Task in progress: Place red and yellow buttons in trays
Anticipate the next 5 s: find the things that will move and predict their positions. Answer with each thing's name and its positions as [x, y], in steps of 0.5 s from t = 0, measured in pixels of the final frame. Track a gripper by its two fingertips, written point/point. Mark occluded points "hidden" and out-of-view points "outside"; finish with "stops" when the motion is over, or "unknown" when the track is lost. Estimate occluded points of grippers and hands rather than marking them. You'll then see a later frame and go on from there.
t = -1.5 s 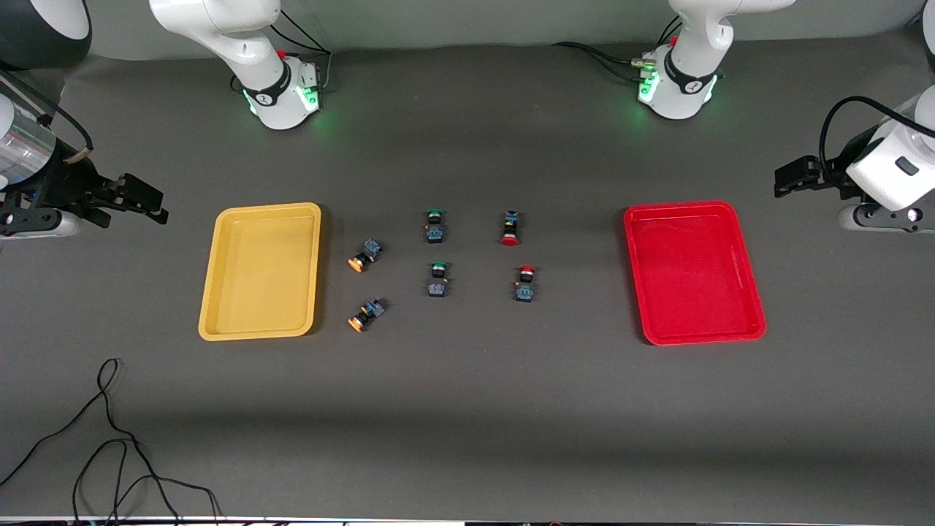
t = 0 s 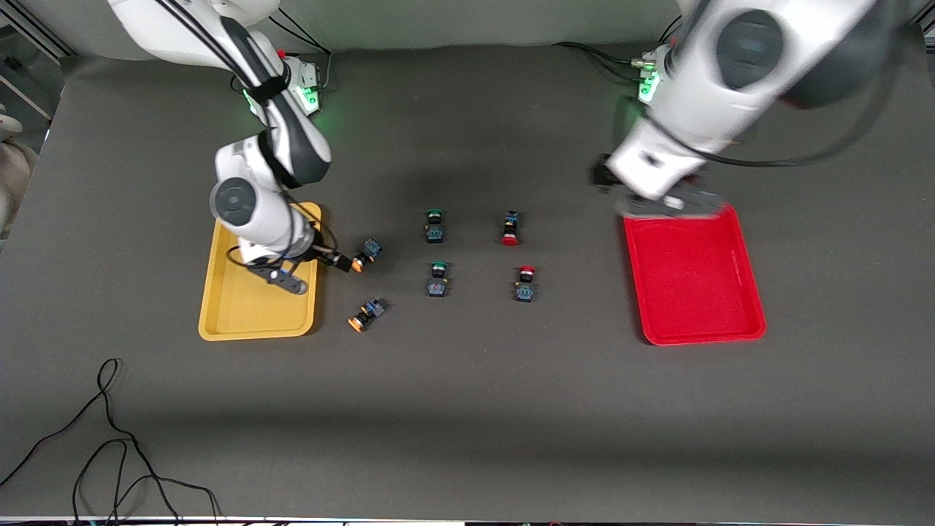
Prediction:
yellow push button: [365, 254] [365, 254] [365, 254] [361, 256] [251, 246] [253, 246] [262, 250] [262, 250] hidden [262, 250] hidden
yellow push button: [367, 314] [367, 314] [367, 314] [367, 314] [367, 314] [367, 314] [367, 314] [367, 314] [367, 314] [367, 314] [342, 312]
red push button: [510, 228] [510, 228] [510, 228] hidden hidden hidden hidden [678, 262] [668, 275] stops
robot's left gripper: [604, 189]/[657, 188] [510, 165]/[559, 164] [492, 200]/[534, 201] [497, 228]/[533, 229] [503, 231]/[525, 231] [515, 235]/[528, 234] [601, 224]/[617, 223] [678, 265]/[692, 264] [661, 282]/[684, 281] [668, 274]/[713, 271] [562, 266]/[607, 261]
robot's right gripper: [313, 251]/[345, 267] [343, 247]/[372, 264] [355, 252]/[377, 265] [356, 255]/[368, 262] [247, 250]/[260, 258] [252, 247]/[264, 254] [247, 249]/[272, 262] [282, 281]/[313, 300] [351, 306]/[380, 328] [355, 311]/[375, 326] [356, 317]/[365, 324]

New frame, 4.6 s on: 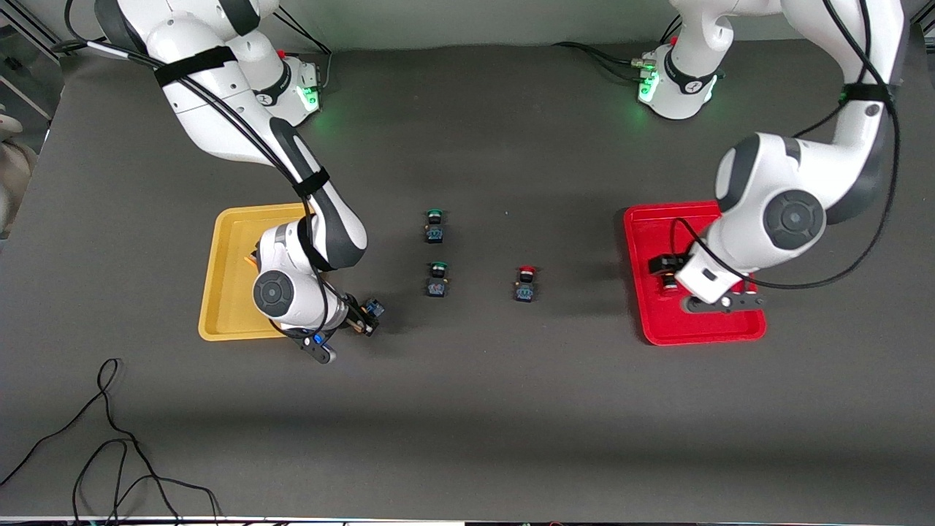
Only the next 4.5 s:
yellow push button: [367, 314] [336, 312] [271, 306] [272, 299] stops
red push button: [524, 283] hidden hidden hidden hidden hidden [728, 283] [720, 287] stops
robot's left gripper: [658, 272]/[703, 269] [537, 267]/[581, 263] [506, 286]/[545, 285] [508, 287]/[533, 286] [537, 296]/[554, 293] [673, 278]/[691, 275] [721, 290]/[738, 287] [725, 283]/[766, 279] [788, 229]/[842, 230] [795, 189]/[857, 193]
robot's right gripper: [358, 312]/[373, 324] [345, 315]/[355, 322] [257, 308]/[268, 313] [262, 298]/[276, 304] [230, 299]/[262, 314] [139, 261]/[182, 269] [89, 221]/[139, 222] [89, 207]/[142, 205] [91, 201]/[145, 199] [88, 198]/[141, 197]

